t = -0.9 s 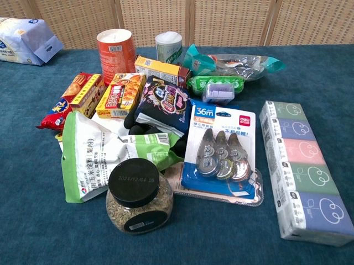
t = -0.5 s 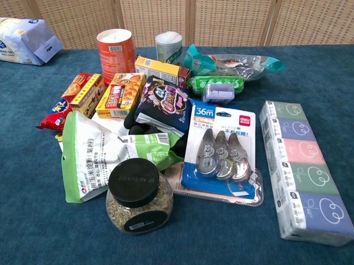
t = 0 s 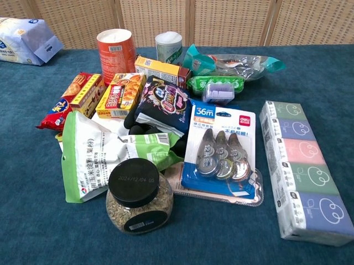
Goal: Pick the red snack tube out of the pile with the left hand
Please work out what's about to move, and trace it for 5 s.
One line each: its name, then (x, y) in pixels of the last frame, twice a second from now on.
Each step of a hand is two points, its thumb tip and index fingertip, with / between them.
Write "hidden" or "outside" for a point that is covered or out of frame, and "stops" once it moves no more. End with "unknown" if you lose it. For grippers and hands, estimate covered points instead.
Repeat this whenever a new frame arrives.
red snack tube: (67, 103) (67, 103) (67, 103) (67, 103) (67, 103) (66, 102) (60, 98) (58, 99) (58, 99) (59, 98) (63, 92)
left robot hand: outside outside outside (46, 127)/(75, 71) (51, 143)/(84, 86) (44, 159)/(83, 101) (24, 151)/(56, 97) (1, 123)/(14, 68) (11, 117)/(21, 62) (42, 116)/(48, 70) (51, 106)/(57, 78)

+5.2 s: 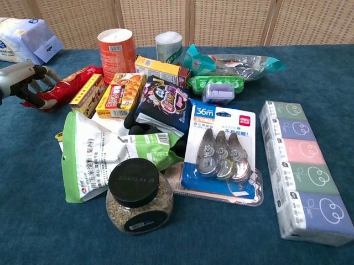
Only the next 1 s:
red snack tube: (65, 90) (42, 45) hidden
left robot hand: (55, 102)/(60, 81) (29, 60)/(30, 35) outside

